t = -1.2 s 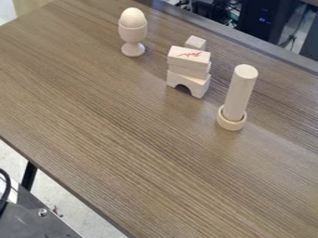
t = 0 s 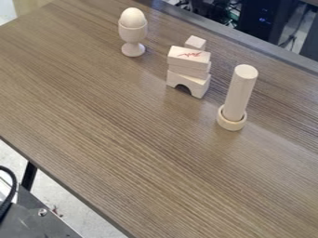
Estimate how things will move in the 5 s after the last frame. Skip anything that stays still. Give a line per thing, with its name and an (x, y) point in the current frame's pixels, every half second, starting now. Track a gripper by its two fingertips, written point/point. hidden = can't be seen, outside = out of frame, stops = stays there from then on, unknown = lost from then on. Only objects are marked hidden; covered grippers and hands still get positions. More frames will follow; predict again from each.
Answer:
wooden block with red scribble: (189, 58) (189, 58) (189, 58) (189, 58) (189, 58) (189, 58) (188, 53) (187, 43) (186, 32) (180, 24) (164, 30)
black robot gripper: outside outside outside (183, 54)/(197, 37) (183, 54)/(197, 37) (181, 56)/(193, 39) (177, 59)/(189, 43) (176, 46)/(186, 33) (175, 34)/(184, 22) (169, 25)/(177, 16) (153, 30)/(164, 21)

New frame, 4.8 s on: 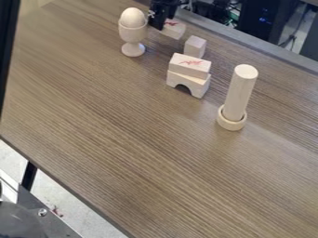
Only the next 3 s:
wooden block with red scribble: (167, 27) (161, 33) stops
black robot gripper: (155, 28)/(164, 19) (150, 33)/(163, 24) (155, 15)/(170, 4) outside outside outside outside

